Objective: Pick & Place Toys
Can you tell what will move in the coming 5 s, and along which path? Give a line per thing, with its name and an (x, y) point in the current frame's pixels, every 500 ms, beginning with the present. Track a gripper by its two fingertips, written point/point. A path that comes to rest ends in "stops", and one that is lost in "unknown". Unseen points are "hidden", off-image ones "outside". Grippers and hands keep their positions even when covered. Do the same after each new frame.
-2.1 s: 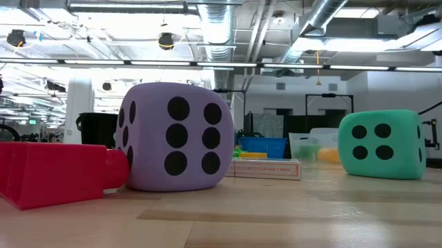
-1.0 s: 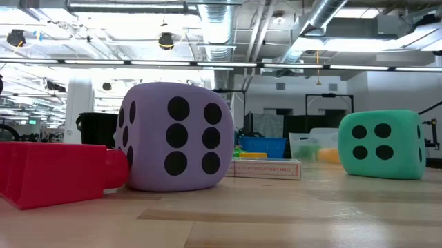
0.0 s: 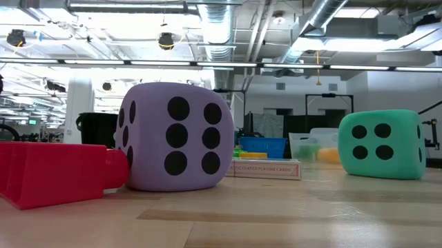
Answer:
small red toy block: hidden hidden hidden hidden hidden (258, 1) (288, 27) (318, 52) (342, 78) (339, 103) (330, 122)
robot's left gripper: outside outside outside outside outside outside outside outside (173, 1)/outside outside (177, 3)/outside
robot's right gripper: outside outside outside outside outside outside outside (343, 15)/(343, 15) (353, 80)/(353, 80) (349, 100)/(349, 100) (335, 115)/(335, 115)

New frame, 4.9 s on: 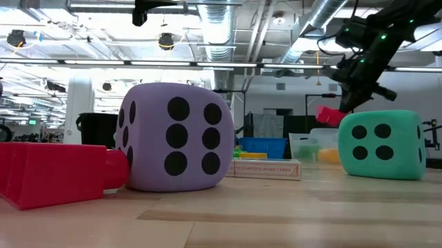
small red toy block: (330, 116) (327, 143) (327, 146) (327, 146) (327, 146) (327, 146) (327, 146) (327, 146) (327, 146) (327, 146) hidden
playing card box: (261, 169) (261, 169) (261, 169) (261, 169) (261, 169) (261, 169) (261, 169) (261, 169) (256, 169) (243, 169) (239, 169)
robot's left gripper: (177, 3)/outside (177, 3)/outside (178, 3)/outside (177, 5)/outside (173, 13)/outside (170, 18)/outside (169, 19)/outside (169, 19)/(172, 0) (167, 22)/(170, 3) (165, 25)/(168, 6) (158, 32)/(162, 14)
robot's right gripper: (339, 115)/(340, 115) (324, 108)/(331, 112) (302, 49)/(304, 64) (294, 69)/(293, 83) (250, 100)/(246, 102) (235, 90)/(238, 99) (253, 114)/(264, 124) (246, 105)/(259, 116) (231, 154)/(245, 161) (213, 158)/(240, 172) (218, 160)/(244, 172)

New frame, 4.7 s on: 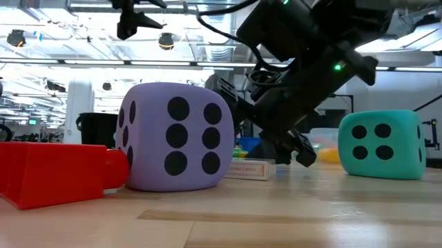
yellow toy block: (253, 158) (254, 158) (256, 158) (258, 158) (258, 158) (259, 158) (259, 158) (259, 158) (261, 158) (263, 124) (263, 64)
green foam die: (382, 144) (390, 144) (398, 144) (405, 145) (408, 145) (410, 145) stops
robot's left gripper: (162, 28)/(166, 9) (158, 33)/(161, 15) stops
robot's right gripper: (214, 157)/(241, 171) (221, 162)/(247, 174) (239, 170)/(267, 181) (254, 169)/(285, 177) (253, 169)/(283, 175) (250, 166)/(278, 171) (246, 163)/(272, 169) (245, 163)/(272, 169) (250, 165)/(264, 168) (254, 136)/(268, 140) (246, 46)/(257, 55)

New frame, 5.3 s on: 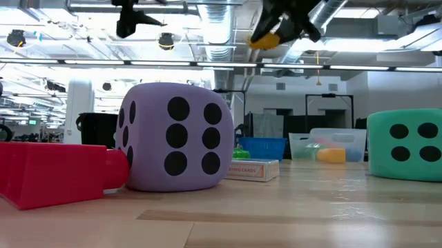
yellow toy block: (264, 42) (232, 71) (204, 77) hidden hidden hidden hidden hidden hidden hidden hidden
robot's left gripper: (163, 25)/(167, 6) (169, 12)/outside (169, 4)/outside outside outside (167, 6)/outside (172, 11)/outside stops
robot's right gripper: (252, 41)/(262, 48) (223, 66)/(230, 73) (195, 73)/(202, 82) (178, 73)/(191, 86) (207, 61)/(222, 71) (232, 23)/(260, 41) (326, 4)/(374, 27) outside outside/(347, 6) (312, 4)/(348, 18) (352, 11)/(422, 13)

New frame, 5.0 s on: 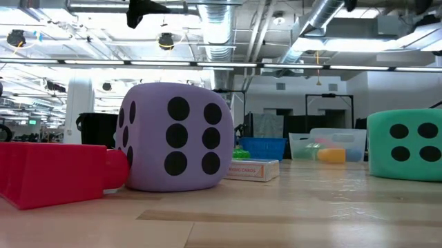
robot's left gripper: (171, 11)/outside (171, 11)/outside (168, 17)/outside (168, 17)/outside (168, 17)/outside (167, 18)/(170, 0) stops
robot's right gripper: (352, 11)/(422, 13) (350, 13)/(428, 10) (369, 55)/outside (365, 77)/outside (360, 89)/outside (369, 119)/outside (378, 130)/outside (380, 128)/outside (365, 102)/outside (373, 97)/outside (382, 98)/outside

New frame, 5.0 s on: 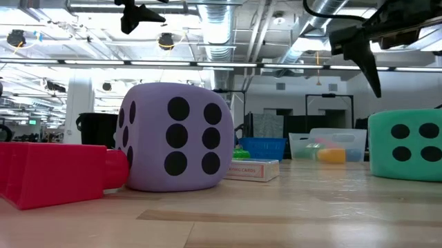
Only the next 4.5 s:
robot's right gripper: (382, 98)/outside (367, 99)/outside (367, 99)/outside (370, 104)/outside (367, 105)/outside (367, 105)/outside (363, 125)/outside (371, 125)/outside (376, 125)/outside (381, 124)/outside

